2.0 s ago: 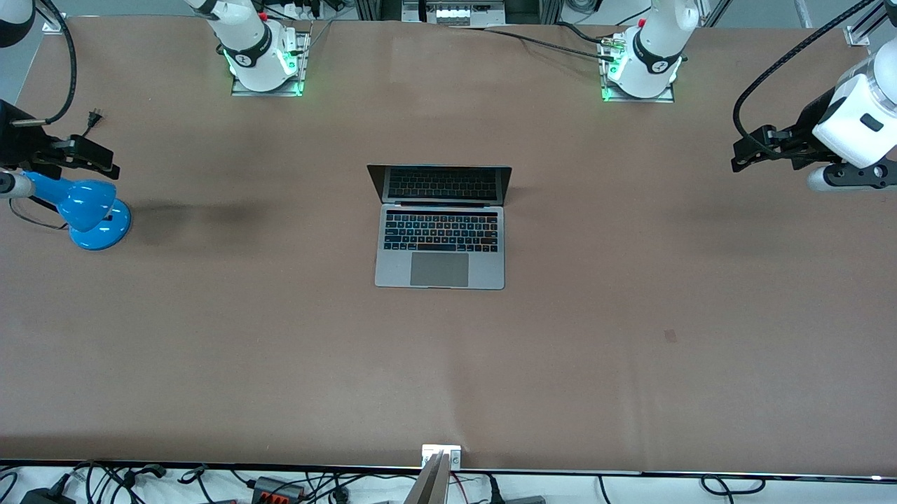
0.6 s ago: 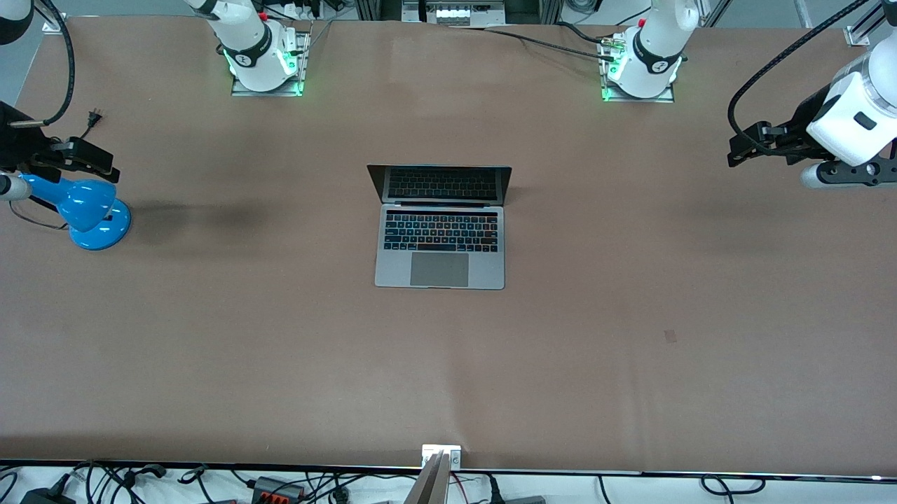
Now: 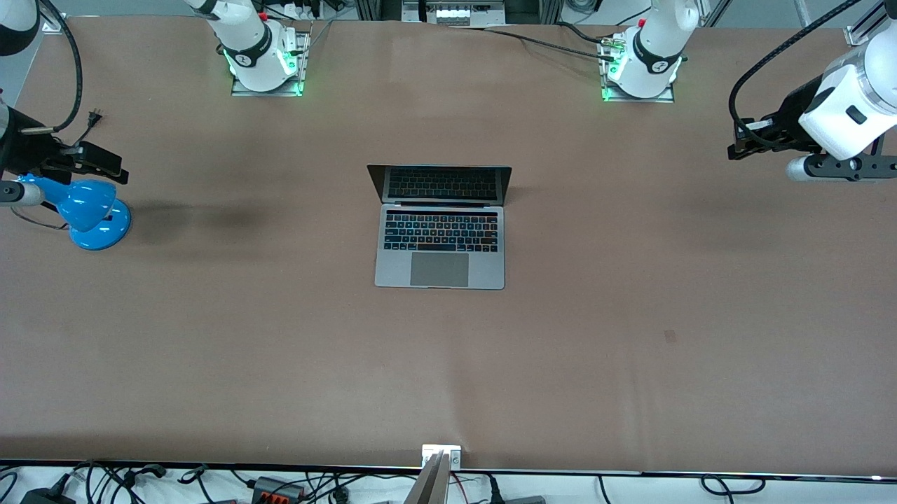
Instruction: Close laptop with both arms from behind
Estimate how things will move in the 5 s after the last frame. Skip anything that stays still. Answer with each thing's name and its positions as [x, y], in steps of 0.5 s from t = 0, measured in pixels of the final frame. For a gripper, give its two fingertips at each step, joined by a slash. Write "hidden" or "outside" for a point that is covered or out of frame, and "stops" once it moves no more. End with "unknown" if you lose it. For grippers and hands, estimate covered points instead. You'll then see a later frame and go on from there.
robot's left gripper: [728, 155]/[735, 155] [720, 150]/[720, 150] [658, 158]/[659, 158] [585, 148]/[586, 148] [534, 137]/[534, 137] [501, 135]/[502, 135] [498, 133]/[498, 133] [496, 151]/[496, 151] [493, 159]/[493, 159] [492, 175]/[492, 175] [490, 191]/[490, 191]
robot's right gripper: [71, 179]/[124, 179] [96, 173]/[145, 171] [122, 146]/[139, 146] [157, 122]/[158, 122] [226, 112]/[226, 112] [305, 115]/[306, 115] [343, 114]/[343, 114] [371, 144]/[372, 144] [387, 169]/[387, 169] [387, 176]/[387, 176] [387, 192]/[387, 192]

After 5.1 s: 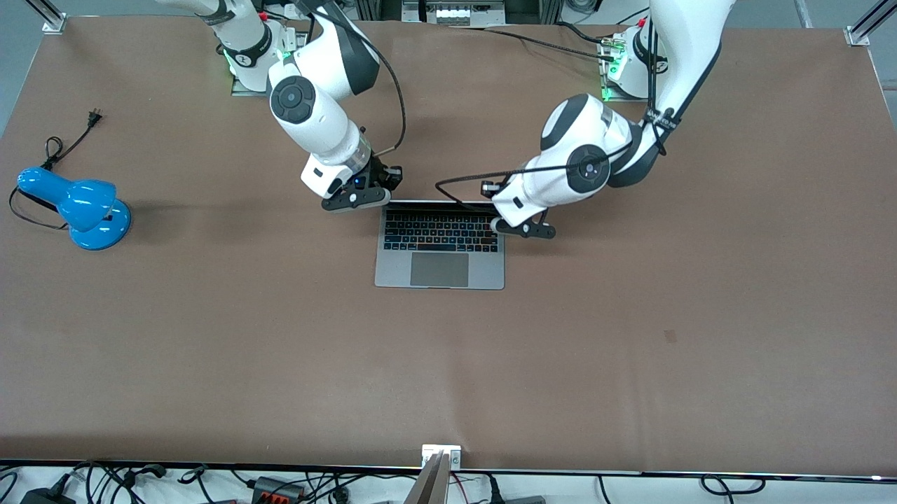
robot's left gripper: [492, 197]/[492, 197] [489, 213]/[489, 213] [487, 225]/[487, 225] [487, 233]/[488, 233] [483, 239]/[483, 239] [483, 239]/[483, 239] [494, 249]/[494, 249] [544, 239]/[544, 239] [633, 206]/[634, 206] [718, 177]/[722, 177] [709, 165]/[729, 166]
robot's right gripper: [387, 196]/[387, 196] [391, 214]/[392, 214] [394, 236]/[395, 236] [396, 251]/[396, 251] [396, 259]/[397, 259] [397, 259]/[397, 259] [397, 257]/[398, 257] [375, 229]/[375, 229] [282, 174]/[300, 173] [156, 163]/[211, 155] [75, 126]/[132, 116]

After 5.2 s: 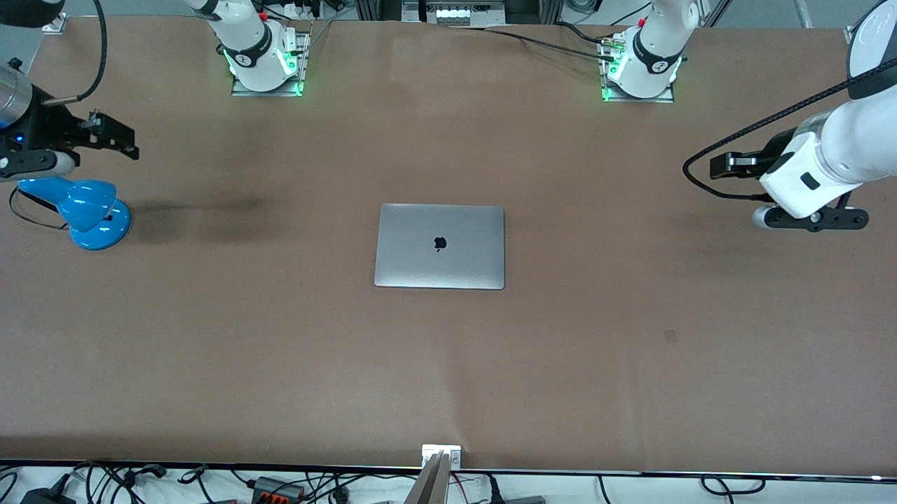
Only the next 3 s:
robot's left gripper: [713, 173]/[751, 174] [720, 184]/[774, 183] [731, 179]/[785, 176] [753, 182]/[808, 182] [739, 180]/[794, 180] [734, 175]/[790, 175] [735, 174]/[790, 174]
robot's right gripper: [80, 159]/[135, 153] [38, 143]/[95, 143] [42, 155]/[99, 156] [41, 170]/[95, 173] [47, 177]/[100, 180] [45, 169]/[99, 172] [45, 169]/[99, 171]

